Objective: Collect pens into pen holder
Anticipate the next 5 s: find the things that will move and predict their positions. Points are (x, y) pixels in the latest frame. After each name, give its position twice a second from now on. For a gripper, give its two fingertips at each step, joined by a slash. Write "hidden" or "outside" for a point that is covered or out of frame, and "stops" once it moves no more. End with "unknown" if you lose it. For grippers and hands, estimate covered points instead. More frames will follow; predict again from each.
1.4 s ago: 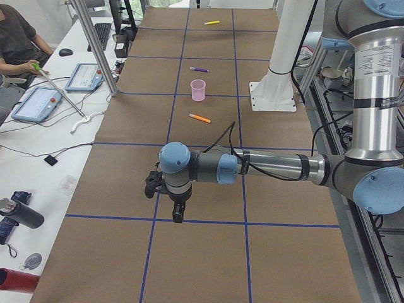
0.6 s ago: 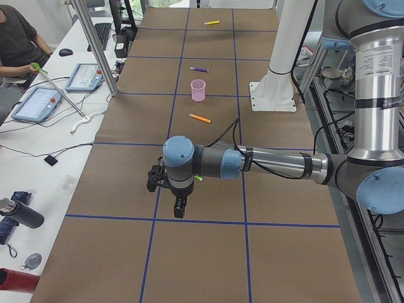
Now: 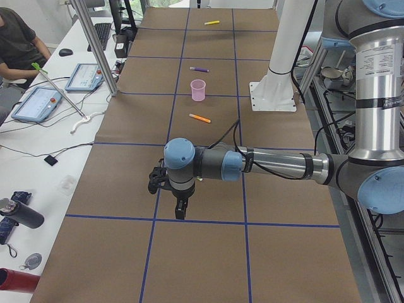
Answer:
robot's left gripper: (183, 215)/(187, 193) (185, 207)/(190, 184) (187, 199)/(191, 178) (185, 179)/(190, 160) (183, 165)/(188, 148) (182, 159)/(187, 142) (182, 157)/(188, 139) stops
robot's right gripper: (199, 9)/(199, 4) (199, 12)/(199, 7) (200, 17)/(200, 12) (201, 18)/(200, 12) (203, 20)/(201, 14) (206, 22)/(204, 17) (208, 23)/(207, 18) (209, 24)/(208, 20) (209, 24)/(209, 21) stops

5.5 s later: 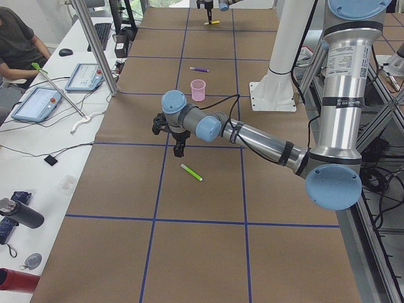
yellow pen: (212, 23) (212, 23) (212, 23) (211, 23) (207, 22) (203, 22) (195, 23) (190, 31) (187, 43) (184, 54) (184, 61)
robot's left gripper: (182, 155)/(187, 138) (182, 155)/(188, 138) (182, 155)/(188, 138) (183, 155)/(188, 138) (183, 154)/(188, 136) (182, 145)/(187, 128) (185, 128)/(190, 114) (192, 121)/(198, 108) (192, 119)/(198, 107) stops
robot's right gripper: (210, 25)/(210, 23) (210, 25)/(210, 23) (210, 25)/(209, 23) (210, 24)/(209, 23) (208, 25)/(208, 24) (200, 24)/(201, 23) (191, 23)/(191, 22) (184, 31)/(185, 30) (180, 46)/(181, 45) (180, 58)/(181, 57) (180, 62)/(181, 61)

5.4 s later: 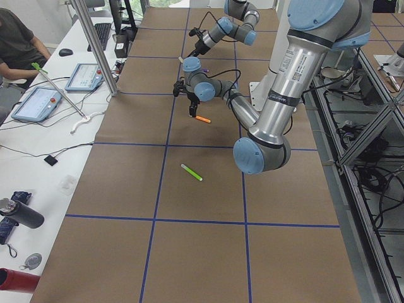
robot's left gripper: (194, 117)/(198, 105) (194, 117)/(198, 105) (195, 117)/(198, 105) (196, 117)/(199, 105) (198, 117)/(202, 105) (195, 119)/(200, 108) (192, 120)/(199, 110) (193, 120)/(198, 113) (196, 120)/(199, 114) stops
robot's right gripper: (183, 65)/(184, 64) (187, 69)/(187, 68) (190, 72)/(191, 70) (190, 72)/(191, 70) (190, 70)/(192, 67) (190, 61)/(191, 58) (189, 56)/(190, 54) (187, 51)/(189, 49) (187, 48)/(188, 46) stops

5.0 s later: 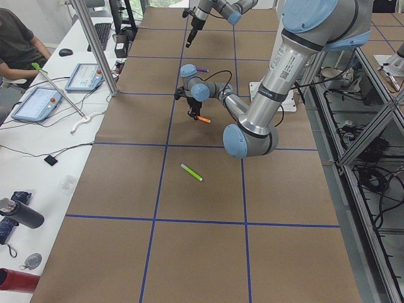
orange pen: (200, 118) (200, 118) (199, 114) (197, 99) (194, 84) (195, 78) (197, 76) (198, 73) (198, 77) (198, 85) (198, 90)
robot's left gripper: (196, 120)/(199, 116) (197, 120)/(199, 117) (197, 120)/(199, 117) (196, 106)/(197, 104) (192, 85)/(193, 83) (190, 73)/(192, 71) (192, 71)/(193, 70) (196, 70)/(198, 69) (194, 72)/(196, 71) (193, 75)/(194, 73) (191, 77)/(199, 69)

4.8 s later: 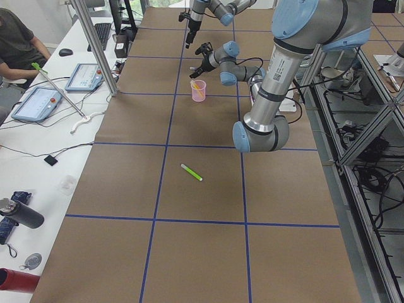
robot's left gripper: (191, 77)/(197, 71) (191, 80)/(199, 71) (188, 92)/(195, 81) (188, 96)/(194, 84) (189, 97)/(194, 84) (189, 98)/(194, 85) (189, 98)/(194, 85) (189, 98)/(194, 85) (191, 106)/(197, 92) (192, 115)/(198, 102) (191, 118)/(197, 105)
robot's right gripper: (187, 49)/(190, 44) (191, 56)/(195, 50) (198, 67)/(201, 60) (195, 69)/(198, 64) (196, 71)/(199, 66) (198, 72)/(200, 68) (198, 70)/(199, 69) (196, 66)/(196, 65) (192, 66)/(193, 65) (185, 66)/(185, 65) (188, 69)/(188, 68)

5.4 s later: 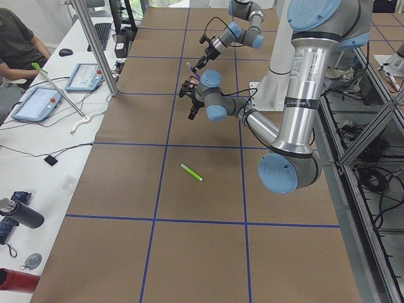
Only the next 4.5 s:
purple pen: (194, 71) (194, 72) (196, 79) (197, 86) stops
robot's left gripper: (190, 118)/(197, 105) (190, 118)/(197, 105) (189, 125)/(196, 112) (182, 150)/(193, 139) (178, 173)/(190, 162) (179, 175)/(191, 163) (182, 174)/(189, 166) stops
robot's right gripper: (193, 72)/(193, 71) (193, 74)/(193, 73) (194, 72)/(194, 69) (194, 59)/(195, 57) (188, 43)/(192, 41) (187, 30)/(191, 28) stops

